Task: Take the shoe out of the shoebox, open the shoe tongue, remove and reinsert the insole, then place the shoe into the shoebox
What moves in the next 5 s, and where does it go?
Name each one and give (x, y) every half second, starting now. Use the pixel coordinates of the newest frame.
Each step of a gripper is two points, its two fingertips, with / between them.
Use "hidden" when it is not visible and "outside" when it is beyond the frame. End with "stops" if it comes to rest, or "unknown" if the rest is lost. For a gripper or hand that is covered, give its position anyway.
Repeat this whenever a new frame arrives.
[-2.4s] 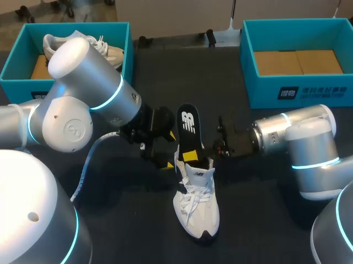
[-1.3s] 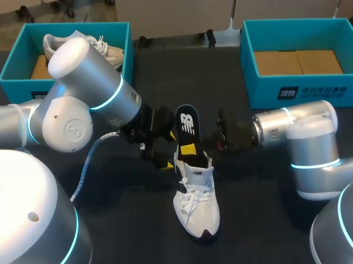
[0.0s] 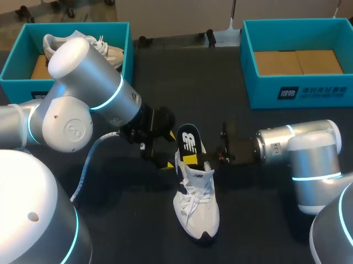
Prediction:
black insole: (194, 173) (195, 173) (195, 173) (195, 176) (195, 179) (195, 182) (196, 186) stops
robot's right gripper: (183, 162)/(183, 161) (183, 154)/(183, 151) (184, 146)/(184, 146) (184, 158)/(185, 158) (185, 154)/(185, 151) (187, 147)/(187, 147) (186, 159)/(187, 159) (185, 152)/(187, 149) (187, 149)/(187, 149) (186, 156)/(186, 156) (187, 150)/(189, 147)

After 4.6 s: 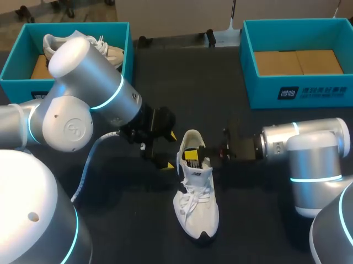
robot's left gripper: (173, 142)/(171, 167) (169, 141)/(167, 165) (155, 141)/(155, 164) (132, 124)/(125, 146) (109, 103)/(93, 123) (107, 96)/(90, 115) (79, 73)/(55, 90) stops
robot's right gripper: (185, 156)/(187, 155) (188, 148)/(190, 145) (190, 137)/(193, 134) (197, 117)/(202, 115) (196, 104)/(196, 104) (195, 102)/(195, 102) (189, 120)/(189, 120) (187, 122)/(187, 122) (196, 145)/(196, 145) (193, 146)/(193, 146) (194, 151)/(194, 151)

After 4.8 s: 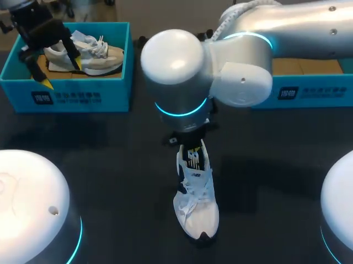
robot's right gripper: (194, 150)/(194, 150) (196, 155)/(196, 155) (200, 160)/(200, 160) (202, 164)/(202, 164) (203, 162)/(203, 162) (203, 166)/(203, 166) (194, 161)/(194, 161) (191, 164)/(191, 164) (195, 159)/(195, 159) (189, 167)/(202, 164) (179, 171)/(208, 164)

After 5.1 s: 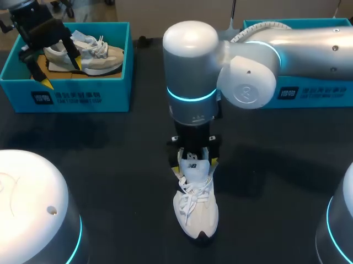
robot's right gripper: (179, 171)/(209, 164) (178, 172)/(208, 165) (179, 178)/(210, 173) (179, 193)/(213, 189) (189, 194)/(210, 191) (190, 177)/(202, 174) (191, 173)/(202, 171) (191, 168)/(201, 164) (186, 154)/(203, 138) (188, 152)/(196, 127) (192, 145)/(184, 121)

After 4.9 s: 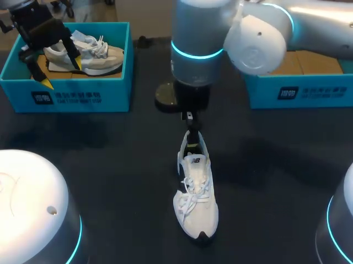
white sneaker: (196, 187) (196, 187) (196, 187) (196, 187) (196, 187) (199, 183) (207, 164) (218, 141) (237, 109) (261, 73) (284, 37)
black insole: (196, 189) (196, 189) (196, 189) (196, 189) (196, 189) (199, 186) (207, 167) (218, 144) (237, 114) (261, 78) (284, 43)
robot's right gripper: (192, 146)/(187, 122) (189, 143)/(183, 119) (194, 144)/(189, 120) (194, 148)/(190, 126) (196, 151)/(194, 130) (192, 144)/(192, 138) (197, 131)/(197, 128) (213, 95)/(213, 91) (223, 85)/(223, 81) (257, 25)/(255, 21) outside

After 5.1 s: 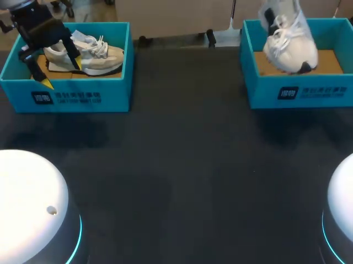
white sneaker: (288, 30) (311, 14) (318, 13) (323, 13) (316, 13) (309, 14) (304, 15) (308, 20) (312, 25) (310, 32) (308, 40)
black insole: (288, 36) (311, 19) (318, 19) (322, 20) (315, 21) (307, 22) (302, 25) (306, 29) (310, 34) (307, 40) (305, 48)
robot's right gripper: outside outside outside outside outside (345, 1)/outside (348, 12)/(352, 11) (349, 15)/outside outside outside (352, 42)/outside

